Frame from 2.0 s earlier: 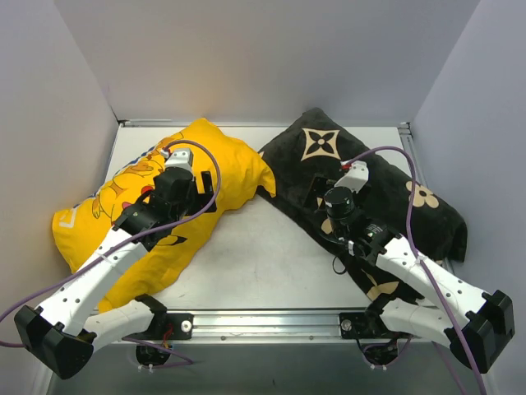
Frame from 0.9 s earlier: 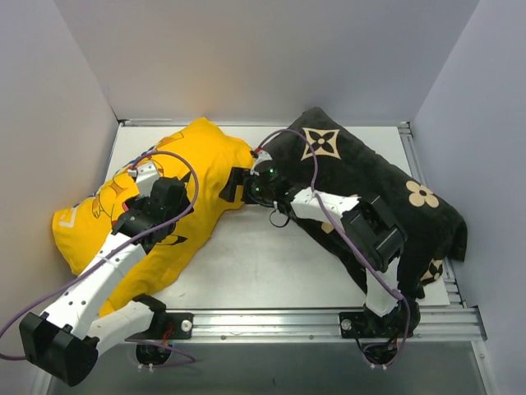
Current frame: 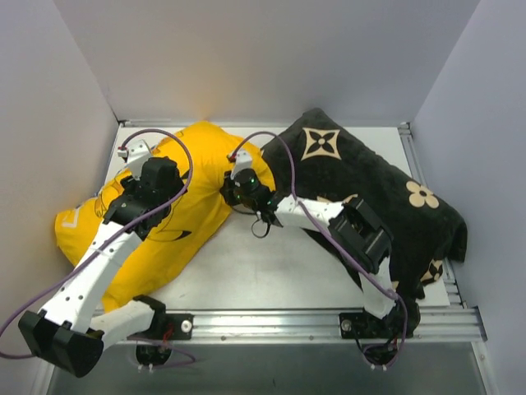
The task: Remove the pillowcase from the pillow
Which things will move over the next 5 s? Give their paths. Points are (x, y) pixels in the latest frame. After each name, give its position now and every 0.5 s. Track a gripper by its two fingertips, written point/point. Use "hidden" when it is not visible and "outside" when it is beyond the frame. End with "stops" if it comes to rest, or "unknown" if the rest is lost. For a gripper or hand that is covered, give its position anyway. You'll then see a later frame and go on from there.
yellow cartoon pillowcase: (158, 211) (167, 204) (163, 211) (180, 206) (199, 200) (245, 170) (247, 170) (235, 165) (248, 176) (253, 178) (248, 179)
robot's left gripper: (151, 193)/(174, 181) (132, 165)/(154, 151) (184, 155)/(202, 149) (200, 153)/(219, 148) (231, 152)/(251, 149) (214, 109)/(235, 100) (181, 109)/(205, 99) (226, 145)/(244, 141) (247, 157)/(262, 156) (170, 133)/(190, 120) (162, 154)/(187, 143)
robot's right gripper: (221, 192)/(223, 191) (209, 178)/(212, 177) (196, 182)/(199, 180) (177, 165)/(180, 162) (202, 154)/(205, 151) (258, 119)/(262, 118) (275, 106)/(278, 105) (219, 108)/(223, 106) (228, 103)/(231, 101) (250, 106)/(253, 104) (239, 114)/(242, 113)

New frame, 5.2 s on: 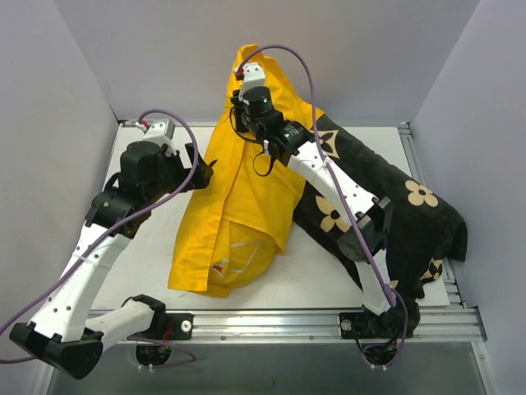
yellow cartoon pillowcase: (245, 181) (244, 181) (244, 181) (242, 179) (238, 179) (234, 179) (232, 179) (236, 183) (238, 176) (239, 169) (244, 167)
robot's left gripper: (183, 173)/(211, 170) (192, 182)/(219, 187) (210, 186)/(227, 191) (215, 188)/(215, 188) (214, 188)/(214, 188) (213, 189)/(213, 189) (177, 176)/(177, 176) (181, 162)/(181, 162) (195, 142)/(207, 140) (175, 124)/(200, 117) (152, 183)/(173, 169)
robot's right gripper: (235, 114)/(238, 113) (231, 115)/(234, 114) (231, 115)/(234, 115) (217, 122)/(248, 112) (276, 101)/(304, 101) (272, 117)/(274, 117) (272, 112)/(274, 111) (279, 124)/(281, 124) (291, 133)/(294, 133) (274, 141)/(305, 136) (208, 209)/(231, 183)

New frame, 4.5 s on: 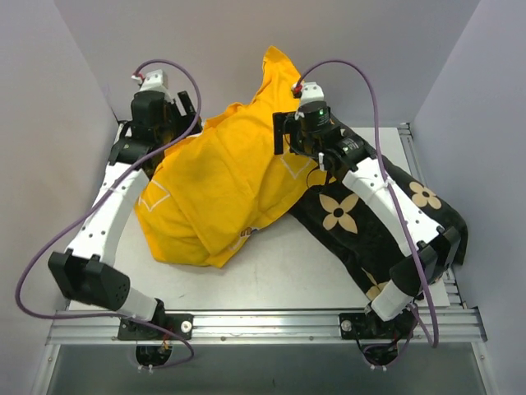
yellow cartoon pillowcase: (239, 170) (244, 167) (247, 165) (248, 164) (248, 163) (248, 162) (245, 161) (244, 161) (247, 161) (251, 158) (252, 156)
robot's left gripper: (175, 124)/(200, 117) (152, 183)/(173, 169) (150, 219)/(168, 205) (165, 216)/(170, 212) (172, 217)/(172, 217) (169, 172)/(169, 172) (170, 180)/(190, 171) (182, 195)/(201, 183) (188, 201)/(188, 201) (171, 228)/(171, 228) (172, 221)/(172, 221)
robot's right gripper: (274, 141)/(305, 136) (207, 209)/(231, 183) (196, 242)/(213, 214) (212, 214)/(216, 210) (230, 197)/(232, 196) (219, 191)/(221, 191) (211, 170)/(213, 170) (213, 178)/(215, 177) (222, 182)/(224, 182) (244, 186)/(247, 185) (252, 188)/(254, 187)

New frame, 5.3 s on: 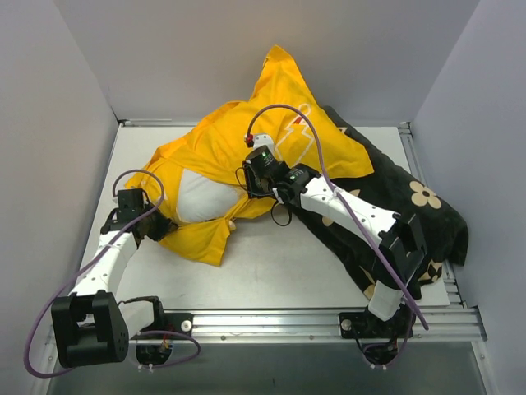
white pillow: (247, 162) (247, 162) (247, 162) (246, 162) (245, 160) (247, 155) (252, 150) (248, 156) (246, 156) stops
robot's left gripper: (176, 226)/(176, 226) (175, 227)/(175, 227) (175, 227)/(175, 227) (176, 227)/(176, 227) (176, 217)/(176, 217) (182, 207)/(182, 207) (194, 192)/(194, 192) (176, 213)/(178, 211) (179, 215)/(197, 199) (184, 222)/(188, 217) (189, 226)/(189, 226)
robot's right gripper: (250, 189)/(259, 187) (219, 199)/(240, 189) (185, 221)/(211, 207) (184, 213)/(211, 203) (200, 196)/(203, 195) (205, 170)/(208, 168) (212, 168)/(216, 166) (196, 183)/(199, 182) (192, 179)/(194, 178) (192, 180)/(195, 179) (197, 183)/(200, 182)

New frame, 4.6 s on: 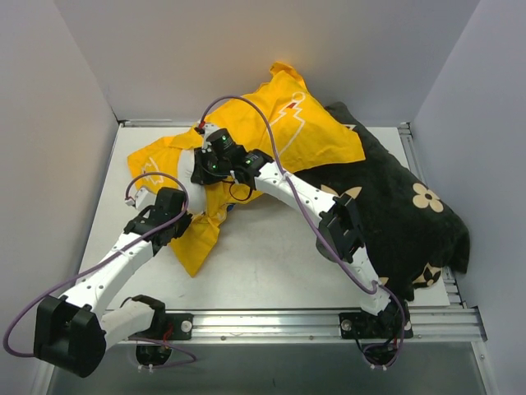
yellow cartoon pillowcase: (247, 155) (247, 156) (247, 158) (245, 159) (244, 160) (243, 163) (243, 161) (247, 158) (253, 156) (256, 155) (261, 156)
white pillow: (244, 156) (244, 158) (243, 160) (242, 163) (241, 164) (239, 166) (239, 164) (243, 162) (249, 160) (252, 161) (256, 164)
black pillow with beige flowers: (374, 198) (374, 198) (374, 198) (374, 198) (374, 198) (374, 198) (374, 198) (375, 199) (379, 199) (381, 199) (385, 200)
robot's left gripper: (186, 221)/(187, 220) (190, 226)/(190, 226) (195, 231)/(195, 231) (194, 240)/(194, 240) (194, 240)/(194, 240) (193, 237)/(193, 237) (193, 234)/(193, 234) (192, 239)/(192, 239) (198, 235)/(198, 235) (203, 233)/(203, 233) (188, 237)/(194, 229)
robot's right gripper: (193, 181)/(196, 180) (198, 182)/(201, 181) (203, 190)/(206, 189) (187, 208)/(205, 195) (187, 222)/(209, 204) (196, 213)/(199, 211) (202, 205)/(205, 204) (206, 194)/(209, 193) (215, 181)/(218, 181) (233, 187)/(237, 187) (237, 198)/(240, 197)

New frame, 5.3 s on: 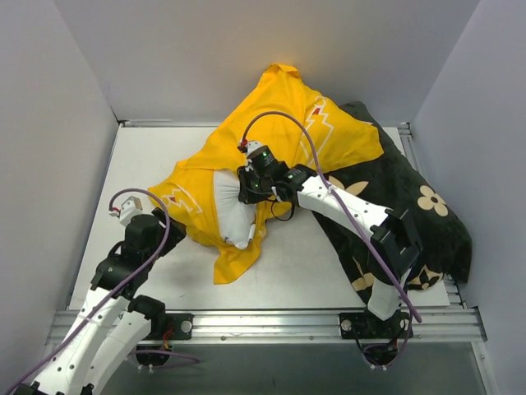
yellow cartoon pillowcase: (267, 162) (268, 162) (269, 162) (269, 162) (267, 162) (266, 162) (266, 162) (267, 164) (272, 165) (260, 163) (249, 172)
white pillow: (262, 169) (262, 169) (262, 169) (262, 169) (260, 171) (260, 171) (260, 171) (260, 171) (265, 170) (247, 173) (238, 179)
robot's left gripper: (169, 237)/(184, 225) (186, 211)/(209, 204) (189, 213)/(210, 206) (182, 212)/(182, 212) (181, 224)/(181, 224) (182, 224)/(182, 224) (182, 225)/(182, 225) (184, 222)/(184, 222) (188, 215)/(188, 215) (171, 217)/(171, 217) (161, 220)/(161, 220)
robot's right gripper: (241, 198)/(244, 197) (236, 201)/(240, 200) (236, 202)/(239, 200) (236, 203)/(240, 202) (229, 215)/(243, 206) (206, 231)/(227, 207) (197, 240)/(218, 217) (214, 216)/(217, 214) (239, 205)/(242, 203) (263, 203)/(265, 202) (225, 220)/(237, 209)

